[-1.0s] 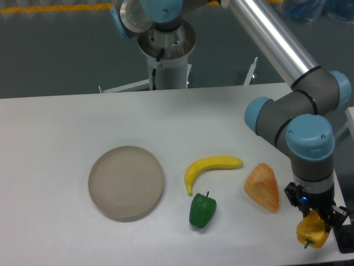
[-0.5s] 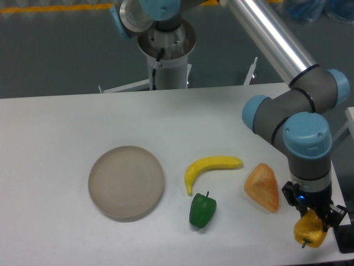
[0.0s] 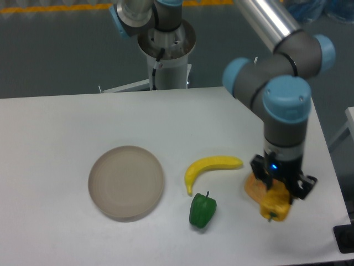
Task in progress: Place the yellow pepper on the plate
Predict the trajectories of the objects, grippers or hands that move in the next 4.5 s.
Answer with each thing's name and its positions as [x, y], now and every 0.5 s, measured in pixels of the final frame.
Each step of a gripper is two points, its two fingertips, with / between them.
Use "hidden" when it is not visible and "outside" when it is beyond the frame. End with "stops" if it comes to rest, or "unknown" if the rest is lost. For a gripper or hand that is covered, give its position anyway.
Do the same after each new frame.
yellow pepper: [277, 202] [212, 173] [166, 181] [149, 186] [139, 184] [132, 180] stops
gripper: [297, 208]/[286, 202] [227, 172]/[215, 168] [174, 179]/[164, 176] [157, 186]/[147, 183] [145, 180]/[135, 177] [141, 177]/[132, 172] [142, 179]/[129, 171] [148, 182]/[123, 167] [178, 181]/[148, 170] [243, 174]/[209, 165]

